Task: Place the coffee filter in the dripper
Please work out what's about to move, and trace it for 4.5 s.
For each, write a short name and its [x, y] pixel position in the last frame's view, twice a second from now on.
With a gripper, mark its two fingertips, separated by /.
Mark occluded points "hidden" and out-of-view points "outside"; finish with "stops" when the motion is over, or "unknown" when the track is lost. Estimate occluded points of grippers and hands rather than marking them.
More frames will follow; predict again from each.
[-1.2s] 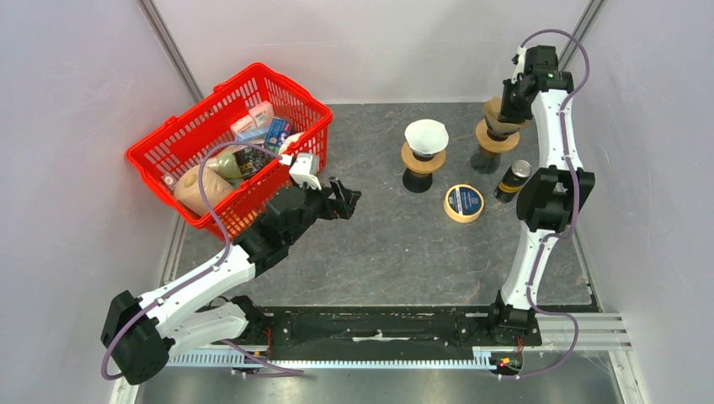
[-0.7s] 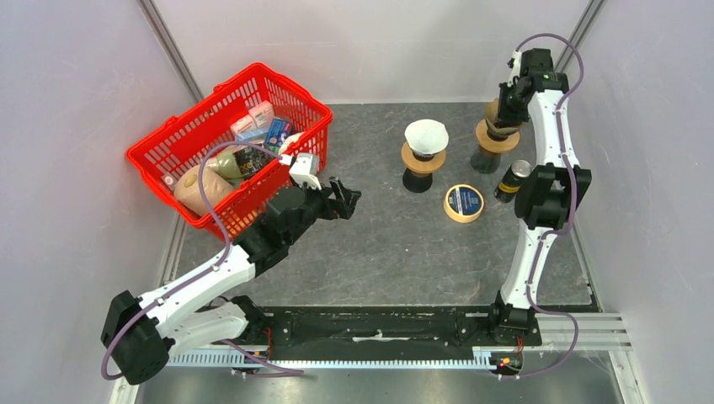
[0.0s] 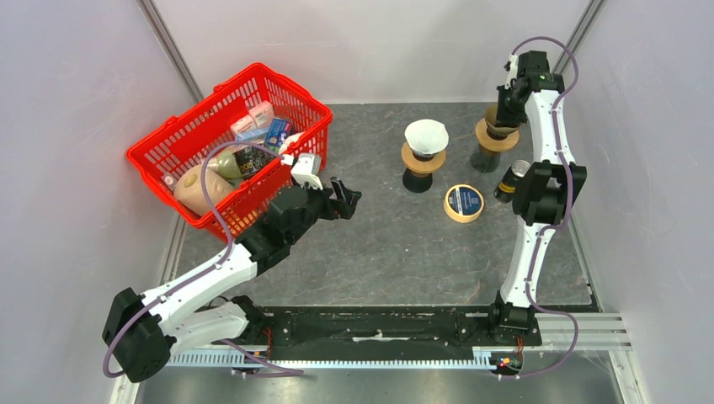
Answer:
robot's left gripper: [334, 189]/[359, 192] [334, 189]/[360, 192] [335, 189]/[360, 192] [333, 187]/[358, 190] [328, 186]/[354, 189] [328, 186]/[354, 189] [329, 186]/[354, 189] [329, 186]/[354, 189] [325, 188]/[351, 190] [310, 192]/[337, 194]
robot's right gripper: [496, 127]/[499, 127] [492, 131]/[495, 132] [491, 132]/[494, 132] [489, 130]/[499, 131] [491, 128]/[500, 129] [493, 129]/[497, 129] [495, 119]/[501, 120] [495, 118]/[503, 118] [505, 95]/[539, 100] [530, 169]/[561, 189]

